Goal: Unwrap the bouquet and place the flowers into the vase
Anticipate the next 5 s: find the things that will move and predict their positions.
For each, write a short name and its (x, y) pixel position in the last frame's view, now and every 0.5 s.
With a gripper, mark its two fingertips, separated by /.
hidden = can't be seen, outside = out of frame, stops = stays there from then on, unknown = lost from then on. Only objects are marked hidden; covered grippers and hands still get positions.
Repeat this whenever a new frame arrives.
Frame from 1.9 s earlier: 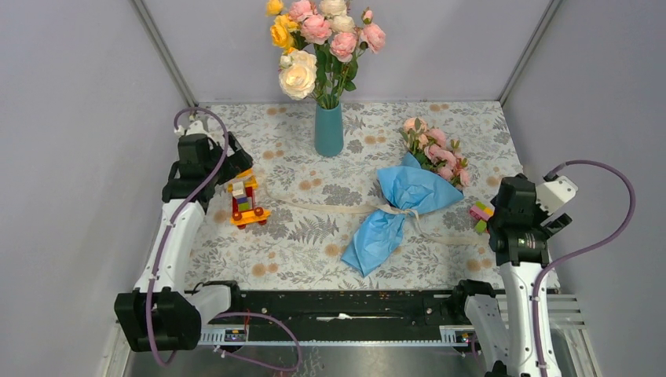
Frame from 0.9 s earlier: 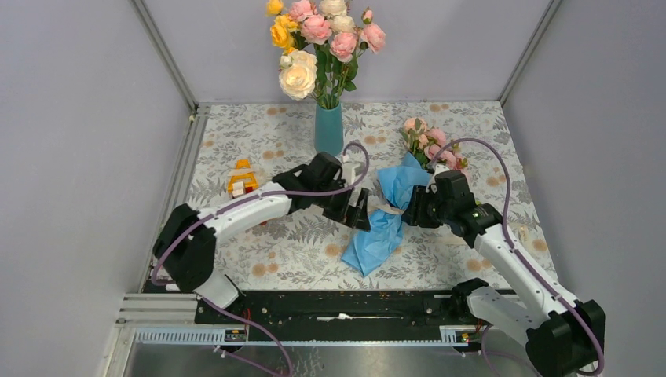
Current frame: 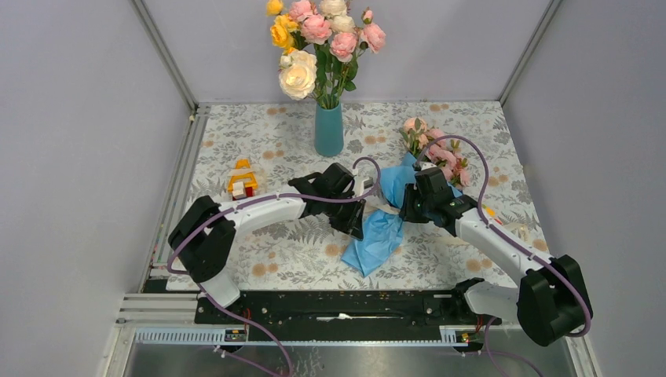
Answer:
robot's right gripper: (400, 214)/(407, 215) (404, 215)/(404, 215) (410, 209)/(410, 209) (402, 213)/(406, 212) (398, 215)/(404, 213) (401, 212)/(401, 212) (407, 201)/(407, 201) (399, 215)/(401, 215) (398, 216)/(404, 215) (394, 212)/(402, 211) (396, 211)/(397, 211)

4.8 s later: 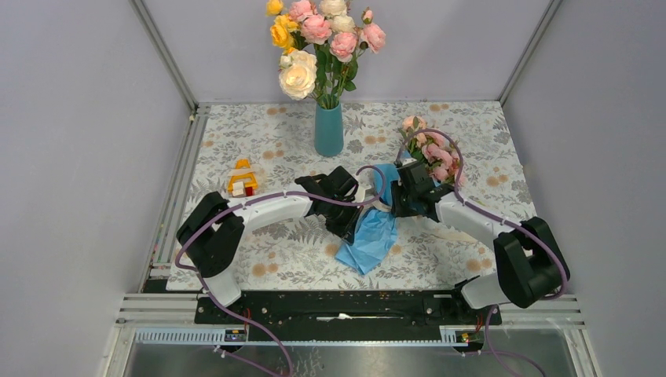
robot's left gripper: (353, 243)/(353, 243) (352, 242)/(352, 242) (348, 244)/(348, 244) (338, 245)/(339, 245) (330, 238)/(330, 238) (328, 240)/(328, 240) (329, 234)/(329, 234) (324, 240)/(324, 240) (320, 233)/(330, 235) (328, 210)/(344, 215) (331, 207)/(347, 212)
robot's right gripper: (393, 211)/(399, 211) (400, 206)/(400, 206) (403, 208)/(403, 208) (397, 214)/(397, 214) (393, 221)/(393, 221) (389, 219)/(389, 219) (401, 215)/(401, 215) (412, 217)/(417, 217) (397, 223)/(405, 223) (388, 226)/(393, 225) (389, 223)/(389, 223)

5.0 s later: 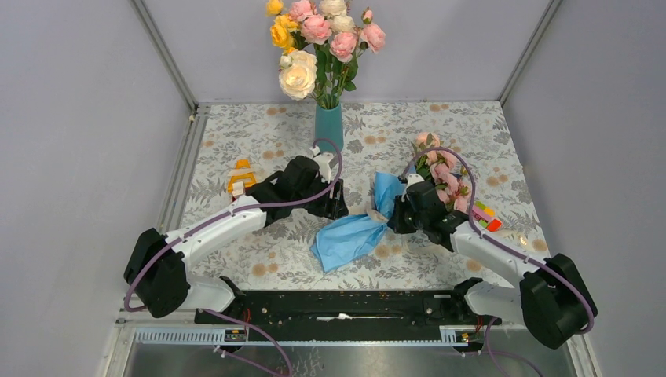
robot's left gripper: (332, 207)/(348, 212) (364, 203)/(377, 209) (389, 215)/(396, 221) (390, 221)/(396, 227) (388, 224)/(391, 228) (392, 225)/(392, 226) (393, 221)/(393, 221) (385, 212)/(385, 212) stops
robot's right gripper: (389, 223)/(389, 223) (395, 230)/(395, 230) (396, 234)/(396, 234) (396, 234)/(396, 234) (396, 234)/(396, 234) (396, 234)/(396, 234) (401, 232)/(401, 232) (404, 236)/(404, 236) (390, 230)/(394, 230) (388, 226)/(392, 225) (391, 223)/(391, 223)

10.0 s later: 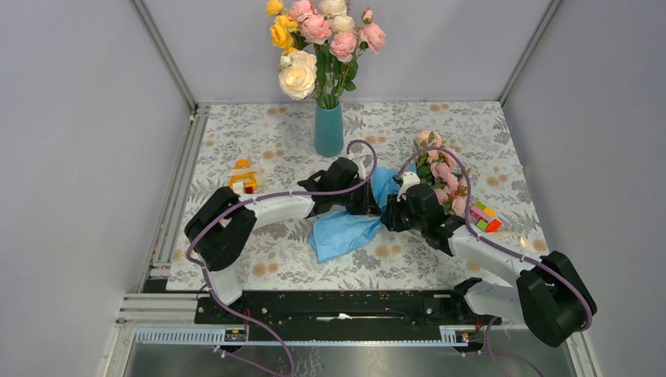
robot's left gripper: (382, 214)/(382, 214) (381, 209)/(382, 209) (378, 203)/(383, 203) (379, 211)/(390, 210) (381, 212)/(390, 211) (390, 209)/(390, 209) stops
robot's right gripper: (381, 218)/(386, 217) (385, 212)/(385, 212) (393, 219)/(393, 219) (392, 219)/(392, 219) (392, 220)/(392, 220) (393, 221)/(393, 221) (401, 222)/(401, 222) (396, 232)/(405, 231) (383, 230)/(396, 227) (383, 227)/(393, 225) (391, 223)/(399, 222)

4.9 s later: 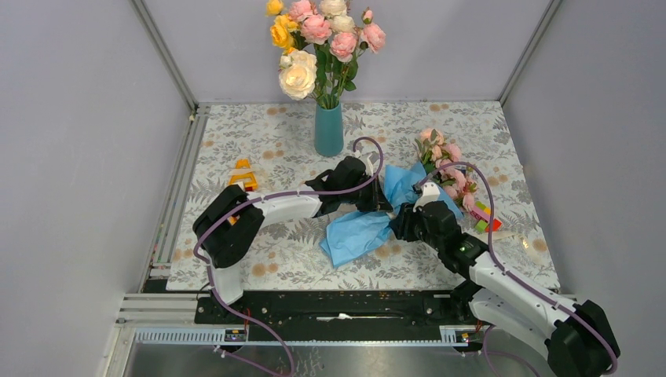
robot's left gripper: (392, 209)/(392, 209) (392, 209)/(393, 209) (391, 207)/(391, 207) (379, 207)/(380, 206) (377, 205)/(379, 204) (363, 201)/(376, 200) (373, 204)/(385, 203) (376, 206)/(386, 204) (380, 207)/(380, 207) (384, 201)/(384, 201) (384, 200)/(384, 200)
robot's right gripper: (390, 223)/(399, 221) (394, 220)/(399, 219) (404, 214)/(404, 214) (418, 218)/(418, 218) (411, 220)/(411, 220) (396, 223)/(403, 223) (396, 227)/(403, 226) (396, 228)/(404, 227) (393, 230)/(402, 229) (386, 227)/(395, 225) (385, 222)/(391, 221)

